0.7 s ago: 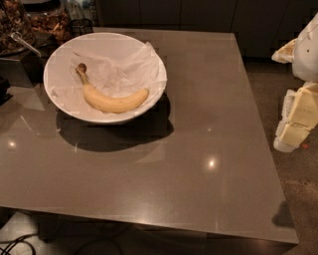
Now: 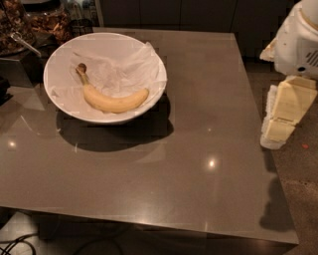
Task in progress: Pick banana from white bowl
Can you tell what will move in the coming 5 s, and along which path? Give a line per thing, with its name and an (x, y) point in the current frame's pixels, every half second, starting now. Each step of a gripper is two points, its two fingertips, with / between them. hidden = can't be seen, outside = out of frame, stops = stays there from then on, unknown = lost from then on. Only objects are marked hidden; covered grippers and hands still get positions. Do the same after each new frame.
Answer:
robot gripper: (270, 146)/(261, 57) (237, 134)/(233, 49) (204, 122)/(205, 41) (185, 109)/(187, 32) (159, 93)/(162, 22) (145, 89)/(150, 24) (130, 86)/(139, 26) (120, 85)/(131, 32) (116, 91)/(130, 43) (114, 97)/(127, 53) (114, 100)/(124, 60)

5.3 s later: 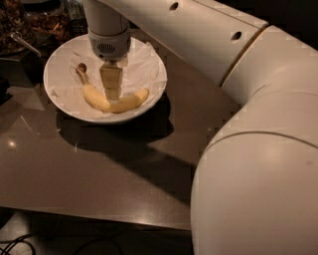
yellow banana: (110, 101) (110, 101) (110, 101) (110, 101) (111, 101) (112, 101) (112, 101) (112, 100) (113, 99) (112, 93) (110, 88)
robot gripper: (113, 102)/(122, 64) (114, 104)/(122, 70) (114, 108)/(121, 78) (115, 112)/(121, 86) (116, 113)/(121, 90) (117, 112)/(121, 93) (119, 112)/(121, 96) (120, 111)/(122, 96) (122, 110)/(123, 95) (124, 104)/(126, 89) (130, 99)/(129, 82)

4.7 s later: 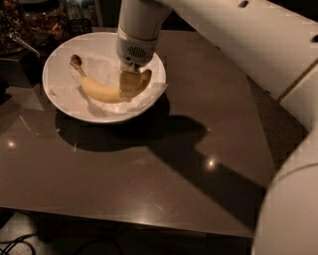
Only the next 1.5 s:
robot gripper: (125, 101)/(127, 87) (132, 98)/(131, 80) (134, 101)/(131, 81) (133, 104)/(131, 84)

